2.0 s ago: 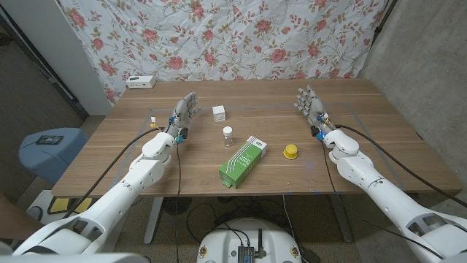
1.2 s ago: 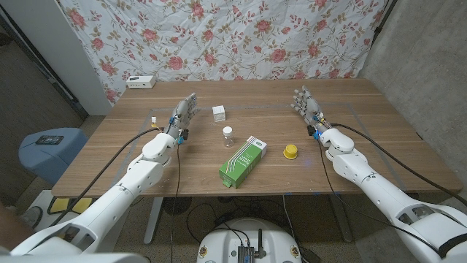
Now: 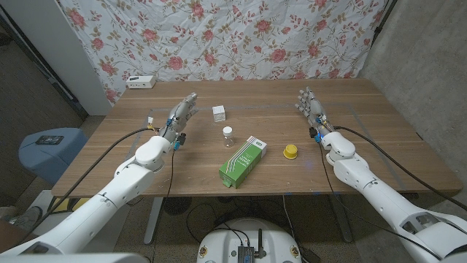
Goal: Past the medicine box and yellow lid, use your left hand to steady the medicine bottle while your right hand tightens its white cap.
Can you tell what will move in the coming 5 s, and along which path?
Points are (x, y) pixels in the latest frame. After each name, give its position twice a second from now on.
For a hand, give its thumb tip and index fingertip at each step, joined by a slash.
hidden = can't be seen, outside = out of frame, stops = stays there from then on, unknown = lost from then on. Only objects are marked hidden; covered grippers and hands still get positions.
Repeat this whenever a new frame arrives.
left hand: (194, 98)/(196, 94) (203, 99)/(199, 94) (211, 107)/(202, 96) (216, 113)/(205, 97) (221, 119)/(208, 98) (224, 123)/(209, 98) (225, 127)/(208, 99) (228, 131)/(211, 104) (229, 134)/(212, 107) (230, 137)/(213, 110) (231, 140)/(214, 113)
right hand: (301, 91)/(307, 87) (301, 91)/(308, 86) (302, 91)/(309, 87) (304, 92)/(310, 89) (305, 94)/(311, 91) (306, 94)/(312, 91) stops

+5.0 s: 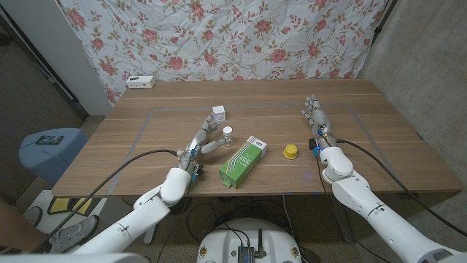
left hand: (231, 140)/(214, 113) (232, 140)/(214, 115) (233, 141)/(215, 116) (234, 141)/(216, 117) (234, 142)/(216, 118) (234, 142)/(218, 118) (235, 142)/(219, 119) (236, 142)/(221, 120) (236, 142)/(223, 121) stops
right hand: (307, 98)/(314, 94) (308, 99)/(314, 95) (308, 100)/(314, 95) (308, 100)/(315, 96) (308, 100)/(315, 97) (309, 100)/(316, 97) (310, 102)/(317, 99) (312, 102)/(318, 99) stops

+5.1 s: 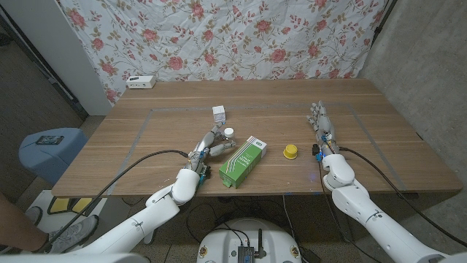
small clear medicine bottle with white cap: (229, 137) (229, 137) (229, 138) (230, 137) (230, 135) (230, 131) (232, 128) (236, 125) (241, 121) (246, 117) (251, 113)
left hand: (236, 144)/(224, 123) (235, 145)/(224, 123) (234, 145)/(224, 124) (235, 143)/(224, 124) (236, 141)/(223, 121) (236, 138)/(222, 118) (238, 135)/(225, 114) (242, 131)/(230, 110) (247, 128)/(234, 107) (252, 124)/(239, 104) (257, 120)/(245, 100)
right hand: (313, 104)/(320, 102) (313, 104)/(320, 102) (313, 104)/(320, 102) (313, 104)/(320, 102) (312, 104)/(319, 102) (312, 103)/(318, 100) (312, 102)/(318, 99) (312, 100)/(319, 97) (313, 99)/(320, 95) (313, 97)/(320, 93) (314, 94)/(320, 90)

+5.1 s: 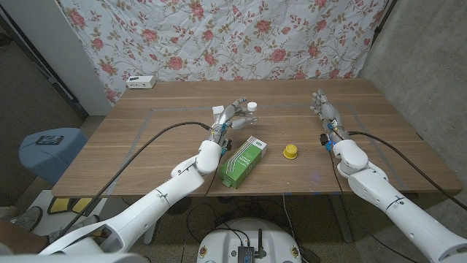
small clear medicine bottle with white cap: (252, 113) (255, 112) (259, 111) (262, 111) (265, 109) (268, 108) (270, 107) (272, 107) (274, 107) stops
left hand: (258, 119)/(246, 99) (261, 119)/(250, 99) (264, 118)/(253, 98) (267, 117)/(257, 98) (270, 116)/(261, 97) (273, 115)/(265, 95) (275, 114)/(268, 94) (276, 114)/(270, 93) (278, 114)/(272, 93) stops
right hand: (314, 94)/(320, 89) (308, 92)/(313, 88) (301, 90)/(306, 87) (295, 88)/(299, 85) (289, 88)/(295, 82) (285, 89)/(292, 80) (281, 91)/(289, 80) (279, 93)/(286, 81) (277, 97)/(283, 84) (275, 101)/(280, 88) (275, 102)/(278, 91)

